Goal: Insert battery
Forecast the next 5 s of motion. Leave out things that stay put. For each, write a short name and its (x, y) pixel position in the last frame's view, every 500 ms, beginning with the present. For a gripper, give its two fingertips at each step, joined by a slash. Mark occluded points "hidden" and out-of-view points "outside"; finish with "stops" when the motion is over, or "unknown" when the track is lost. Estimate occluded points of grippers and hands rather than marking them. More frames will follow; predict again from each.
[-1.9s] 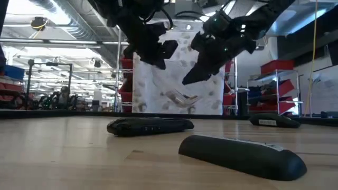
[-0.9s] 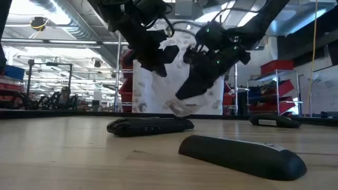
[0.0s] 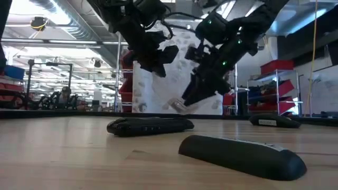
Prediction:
clear plastic container: (177, 93) (177, 95) (177, 95) (177, 96) (176, 97) (178, 92) (174, 95) (171, 99) stops
small light-coloured battery: (191, 106) hidden hidden hidden (190, 108) (195, 101) (190, 105) (184, 111) (182, 112) (182, 111) hidden
right gripper: (182, 98)/(185, 106) (178, 111)/(181, 113) (176, 111)/(178, 113) (173, 110)/(176, 112) (174, 109)/(176, 111) (180, 95)/(183, 97) (185, 89)/(188, 92) (183, 101)/(187, 107) (180, 108)/(183, 116) (177, 110)/(180, 117) (177, 114)/(180, 118)

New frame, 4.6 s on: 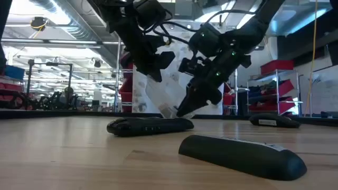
right gripper: (177, 111)/(179, 117) (177, 115)/(180, 118) (177, 116)/(180, 118) (173, 115)/(176, 117) (175, 116)/(178, 118) (177, 117)/(181, 119) (180, 117)/(183, 119) stops

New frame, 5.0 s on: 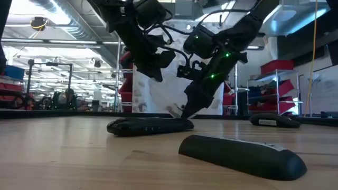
clear plastic container: (175, 99) (175, 99) (177, 97) (177, 97) (177, 97) (176, 98) (175, 98) (169, 100) (164, 104) (160, 107) (162, 109)
small light-coloured battery: hidden (189, 110) (193, 107) (192, 109) (192, 112) (196, 115) (207, 118) (248, 125) (285, 126) (316, 128) hidden
left gripper: (161, 82)/(157, 80) (161, 82)/(157, 81) (163, 79)/(160, 77) (164, 79)/(160, 78) (163, 80)/(160, 79) (163, 80)/(160, 79) (162, 80)/(158, 79) (156, 83)/(153, 82) (148, 89)/(145, 87) (141, 95)/(138, 94) (142, 101)/(138, 99)
right gripper: (181, 117)/(184, 119) (181, 93)/(183, 95) (175, 102)/(178, 104) (173, 105)/(176, 107) (173, 112)/(176, 115) (174, 111)/(176, 114) (175, 105)/(178, 107) (181, 79)/(184, 80) (203, 71)/(207, 73) (258, 90)/(263, 90) (316, 110)/(322, 109)

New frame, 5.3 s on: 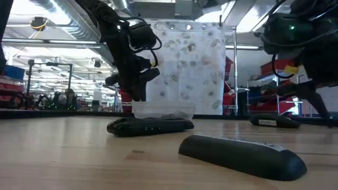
left gripper: (145, 105)/(138, 105) (145, 105)/(139, 105) (146, 105)/(140, 105) (147, 105)/(142, 105) (147, 106)/(142, 105) (147, 106)/(142, 105) (146, 106)/(141, 105) (138, 97)/(134, 96) (133, 92)/(130, 91) (137, 98)/(133, 97) (140, 108)/(136, 108)
right gripper: (326, 118)/(337, 116) (329, 112)/(337, 110) outside outside outside outside (283, 68)/(292, 69) (214, 71)/(241, 72) (175, 61)/(213, 65) (179, 37)/(217, 47) (180, 25)/(220, 39)

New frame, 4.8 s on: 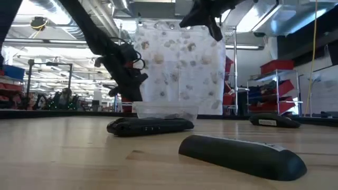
left gripper: (143, 107)/(138, 107) (138, 111)/(133, 111) (136, 115)/(129, 115) (137, 114)/(127, 115) (139, 112)/(131, 112) (143, 105)/(137, 105) (144, 104)/(140, 103) (143, 102)/(141, 101) (128, 109)/(124, 109) (117, 119)/(110, 118) (113, 118)/(108, 118)
right gripper: (180, 26)/(219, 40) (179, 22)/(220, 36) (179, 16)/(221, 31) (181, 20)/(222, 33) (181, 20)/(222, 34) (182, 21)/(222, 34) (181, 20)/(222, 34) (182, 23)/(222, 34) (183, 25)/(222, 35) (183, 25)/(223, 35) (184, 27)/(223, 36)

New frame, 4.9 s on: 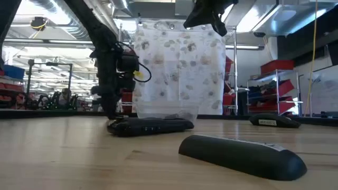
clear plastic container: (167, 111) (167, 111) (167, 111) (167, 111) (167, 111) (167, 111) (167, 111) (167, 111) (167, 111) (162, 111) (157, 111)
left gripper: (115, 119)/(110, 119) (105, 116)/(101, 115) (112, 107)/(108, 106) (119, 98)/(116, 97) (134, 89)/(130, 91) (151, 80)/(145, 85) (133, 64)/(125, 73) (92, 43)/(83, 57) (52, 23)/(40, 42) (71, 30)/(58, 46) (89, 38)/(75, 50)
right gripper: (184, 27)/(223, 36) (184, 27)/(223, 36) (186, 29)/(223, 36) (187, 31)/(223, 35) (190, 30)/(224, 34) (194, 29)/(226, 31) (194, 45)/(219, 48) (192, 74)/(207, 76) (191, 102)/(194, 104) (189, 107)/(192, 109) (187, 112)/(190, 113)

